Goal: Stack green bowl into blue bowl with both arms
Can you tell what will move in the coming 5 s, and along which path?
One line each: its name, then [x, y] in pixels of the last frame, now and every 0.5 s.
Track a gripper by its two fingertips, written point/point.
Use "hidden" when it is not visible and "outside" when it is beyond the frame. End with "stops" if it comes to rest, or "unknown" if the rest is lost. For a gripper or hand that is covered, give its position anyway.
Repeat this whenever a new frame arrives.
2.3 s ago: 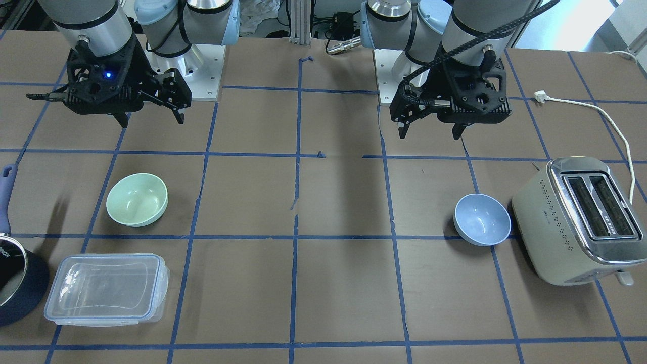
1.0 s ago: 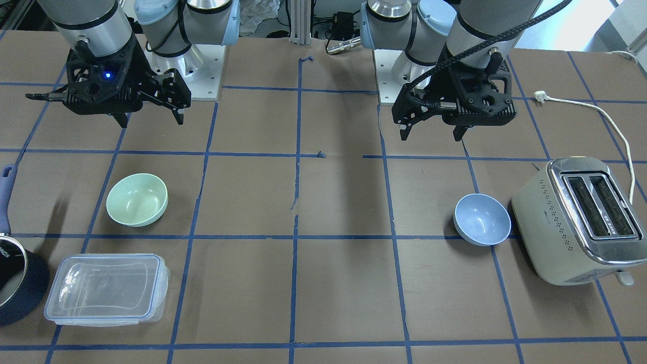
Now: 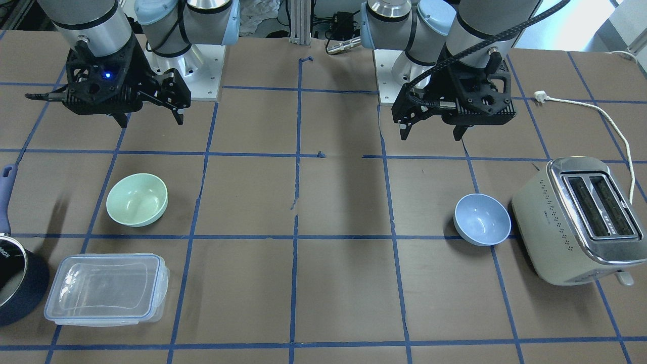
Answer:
green bowl: [136, 199] [136, 199] [136, 199] [136, 199] [136, 199] [136, 199] [136, 199] [136, 199] [136, 199] [136, 199] [126, 208]
blue bowl: [482, 219] [482, 219] [482, 219] [482, 219] [482, 219] [482, 219] [482, 219] [482, 219] [475, 221] [458, 226] [409, 229]
robot's left gripper: [456, 134]/[407, 134] [456, 134]/[407, 134] [455, 134]/[406, 134] [451, 143]/[404, 144] [461, 176]/[421, 175] [479, 202]/[442, 199] [478, 215]/[443, 213] [463, 217]/[449, 216] [456, 217]/[454, 217] [432, 219]/[430, 219] [370, 222]/[368, 222]
robot's right gripper: [180, 122]/[129, 125] [180, 122]/[129, 125] [181, 122]/[129, 125] [179, 122]/[128, 125] [167, 153]/[116, 154] [161, 189]/[115, 188] [172, 210]/[131, 209] [177, 212]/[138, 211] [178, 213]/[141, 212] [168, 212]/[143, 211] [151, 215]/[149, 215]

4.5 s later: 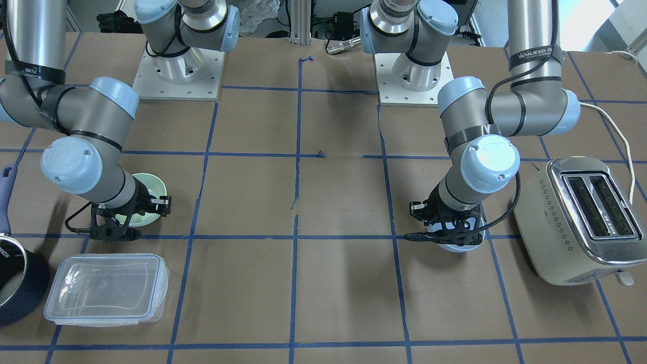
green bowl: [136, 199] [125, 208] [114, 217] [104, 226] [116, 227] [127, 229] [159, 230] [215, 231] [271, 232] [289, 235] [300, 237]
blue bowl: [457, 226] [407, 230] [356, 233] [310, 236] stops
robot's left gripper: [430, 220]/[428, 220] [367, 222]/[365, 222] [306, 226]/[305, 226] [286, 226]/[283, 225] [298, 225]/[269, 223] [345, 214]/[303, 212] [414, 180]/[369, 179] [423, 144]/[376, 142] [429, 141]/[381, 139] [431, 141]/[383, 139] [438, 141]/[390, 141]
robot's right gripper: [167, 212]/[144, 211] [150, 216]/[148, 216] [140, 220]/[138, 220] [135, 223]/[133, 222] [135, 224]/[133, 223] [145, 225]/[143, 225] [205, 220]/[203, 220] [264, 213]/[262, 213] [312, 229]/[310, 229] [323, 232]/[321, 232] [333, 234]/[314, 232]

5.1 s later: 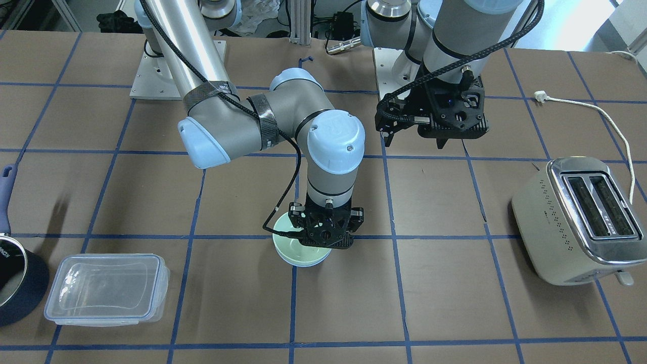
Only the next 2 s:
robot's right gripper: [336, 234]/[310, 232] [318, 244]/[275, 240] [246, 243]/[198, 239] [188, 209]/[135, 208] [188, 168]/[137, 169]

